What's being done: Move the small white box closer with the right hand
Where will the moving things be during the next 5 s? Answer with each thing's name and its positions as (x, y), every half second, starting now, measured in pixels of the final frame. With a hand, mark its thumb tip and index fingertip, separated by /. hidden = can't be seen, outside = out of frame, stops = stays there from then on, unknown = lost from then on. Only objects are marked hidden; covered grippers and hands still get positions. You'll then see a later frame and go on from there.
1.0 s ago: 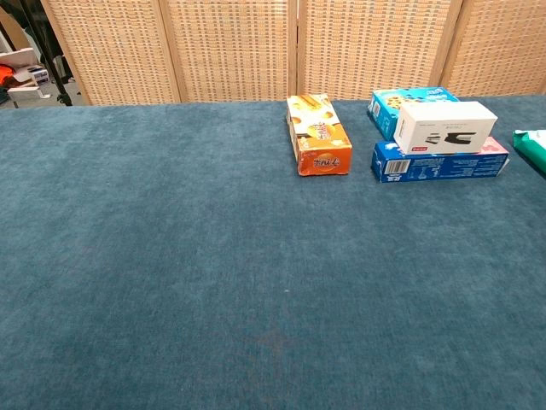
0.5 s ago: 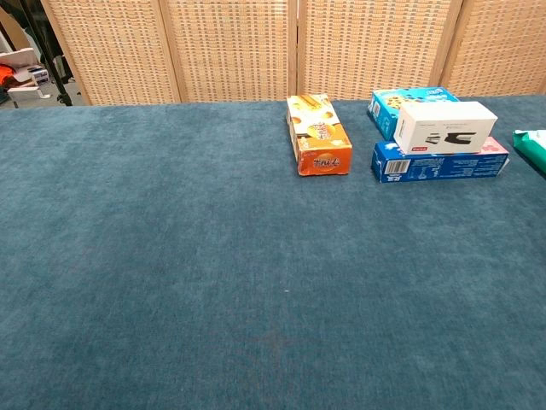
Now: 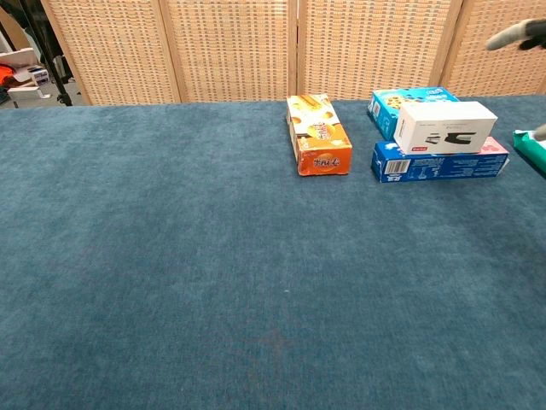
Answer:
small white stapler box: (444, 127) (444, 127) (446, 125) (468, 128) (499, 161) (504, 215) (507, 237) (504, 234) (479, 213) (446, 167) (440, 173)
right robot hand: (535, 136)/(487, 46) (443, 120)/(417, 60) (435, 136)/(422, 90) (448, 143)/(450, 100) (490, 181)/(471, 121) (511, 237)/(456, 160) (501, 270)/(430, 192) (490, 257)/(452, 217) (461, 231)/(435, 185) (442, 159)/(435, 112) (440, 159)/(444, 121)

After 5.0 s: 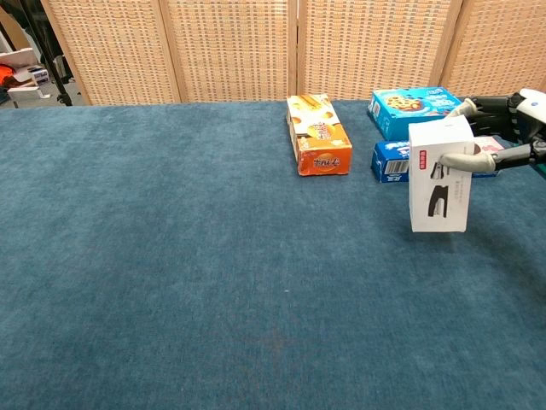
small white stapler box: (440, 173) (443, 184) (453, 189) (458, 193) (458, 193) (454, 191) (438, 186) (421, 184) (427, 203) (434, 219) (438, 230)
right robot hand: (440, 159)/(444, 121) (453, 171)/(438, 122) (485, 160)/(467, 76) (506, 182)/(452, 81) (499, 201)/(405, 124) (475, 197)/(399, 147) (452, 190)/(409, 156) (434, 186)/(401, 145) (445, 203)/(423, 166) (465, 218)/(438, 165) (509, 208)/(468, 123)

